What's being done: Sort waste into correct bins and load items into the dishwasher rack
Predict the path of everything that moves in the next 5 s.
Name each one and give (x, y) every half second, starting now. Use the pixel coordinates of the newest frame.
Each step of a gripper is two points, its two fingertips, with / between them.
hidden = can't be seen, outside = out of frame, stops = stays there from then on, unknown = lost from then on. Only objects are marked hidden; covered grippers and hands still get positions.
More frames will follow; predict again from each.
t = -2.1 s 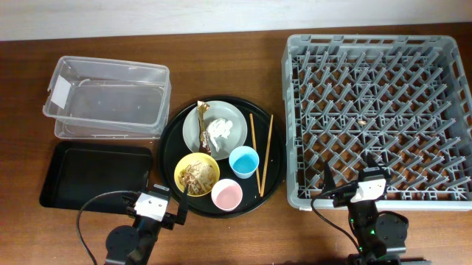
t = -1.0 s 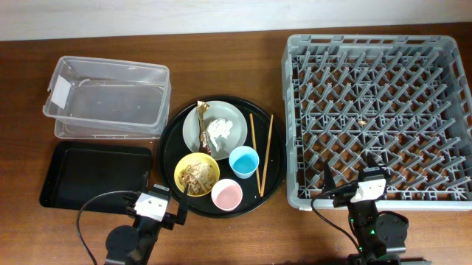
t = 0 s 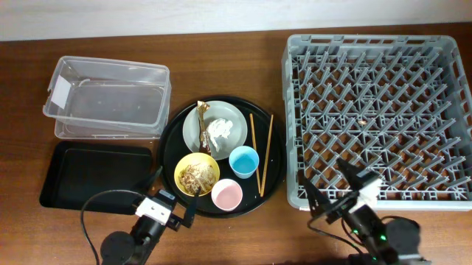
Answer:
blue cup: (244, 162) (244, 162) (258, 165) (273, 168) (289, 169) (312, 165) (336, 161) (350, 159) hidden hidden (351, 158)
pink cup: (226, 195) (226, 195) (226, 195) (226, 195) (226, 195) (226, 195) (226, 195) (237, 186) (264, 165) (318, 145) (382, 145)
robot's left gripper: (162, 167)/(199, 187) (191, 153)/(221, 174) (235, 156)/(237, 157) (266, 149)/(266, 149) (277, 149)/(277, 149) (257, 124)/(261, 133) (220, 143)/(236, 149) (232, 198)/(246, 207) (268, 143)/(268, 143) (269, 163)/(269, 163) (253, 138)/(266, 159)
robot's right gripper: (305, 177)/(337, 159) (323, 213)/(358, 195) (331, 202)/(370, 196) (302, 192)/(323, 161) (293, 194)/(297, 162) (307, 184)/(319, 173) (356, 159)/(377, 167) (352, 167)/(394, 175) (315, 206)/(340, 179) (286, 173)/(289, 152) (408, 139)/(427, 153)

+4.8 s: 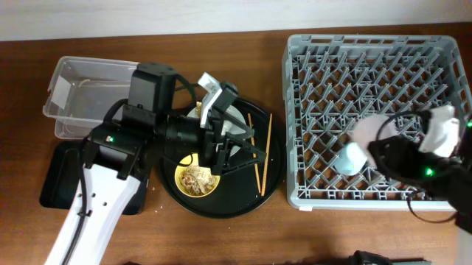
pink cup: (375, 134) (392, 161) (398, 164) stops
yellow bowl: (197, 174) (197, 174) (197, 174) (197, 174) (199, 176) (182, 172) (137, 160) (123, 152) (140, 143) (124, 151) (177, 170)
food scraps: (197, 177) (197, 177) (197, 177) (197, 177) hidden hidden (130, 174) (124, 183) (124, 180) stops
robot's left gripper: (257, 135)/(267, 158) (250, 139)/(265, 158) (123, 168)/(172, 170) (131, 182)/(172, 184) (173, 178)/(204, 181) (219, 190)/(219, 190) (145, 150)/(145, 150) (131, 147)/(131, 147) (147, 137)/(147, 137) (125, 148)/(125, 148) (215, 179)/(215, 179)
robot's right gripper: (359, 148)/(378, 153) (395, 137)/(425, 159) (354, 182)/(399, 175) stops

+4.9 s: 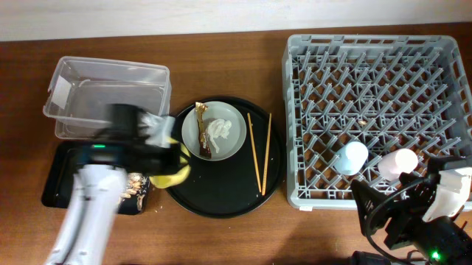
yellow bowl: (168, 164) (213, 192) stops
gold-brown wrapper: (202, 130) hidden (209, 137) (174, 113) (149, 107) (137, 105) hidden hidden (131, 104) stops
crumpled white napkin: (219, 132) hidden (224, 130) (222, 131) (206, 114) (156, 90) (118, 99) stops
robot's left gripper: (187, 160)/(187, 160) (191, 139)/(226, 141) (193, 130)/(209, 128) (183, 105)/(183, 105) (211, 106)/(235, 111) (149, 73)/(149, 73) (146, 108)/(194, 114) (121, 103)/(173, 113) (137, 162)/(179, 173) (144, 165)/(183, 177) (144, 165)/(183, 177)
robot's right gripper: (353, 182)/(398, 175) (353, 182)/(398, 175) (352, 182)/(397, 175) (352, 182)/(397, 175) (352, 182)/(397, 175) (352, 182)/(397, 175) (352, 182)/(398, 175) (352, 182)/(398, 175) (352, 182)/(397, 175) (352, 182)/(397, 175) (306, 191)/(334, 187)

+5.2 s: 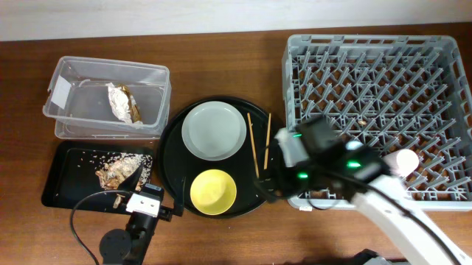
yellow bowl: (213, 192) (297, 145) (394, 90) (385, 92) (367, 110) (364, 114) (364, 114) hidden (371, 113) stops
grey plate: (215, 130) (215, 130) (215, 130) (215, 130) (215, 130) (213, 131) (258, 102) (359, 66) (347, 80) stops
wooden chopstick: (255, 153) (255, 153) (255, 153) (255, 153) (255, 153) (254, 153) (253, 148) (253, 148) (253, 148) (252, 148) (279, 145)
robot's right gripper: (255, 188)/(286, 178) (236, 188)/(236, 188) (409, 101)/(409, 101) (400, 89)/(400, 89) (288, 105)/(316, 97) (230, 144)/(245, 149) (325, 101)/(325, 101) (379, 81)/(379, 81) (260, 136)/(278, 131) (249, 157)/(249, 157) (307, 121)/(309, 120)

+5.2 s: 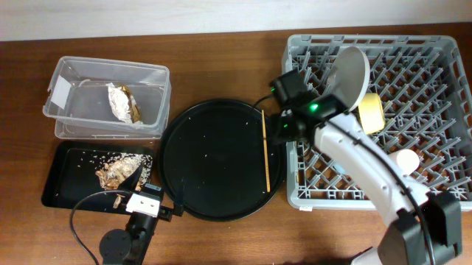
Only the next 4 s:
wooden chopstick: (265, 151) (276, 144) (294, 133) (302, 128) stops
robot's right gripper: (279, 129)/(298, 127) (264, 153)/(265, 153) (306, 111)/(309, 110) (299, 160)/(342, 147) (340, 169)/(380, 171) (329, 159)/(364, 159) stops

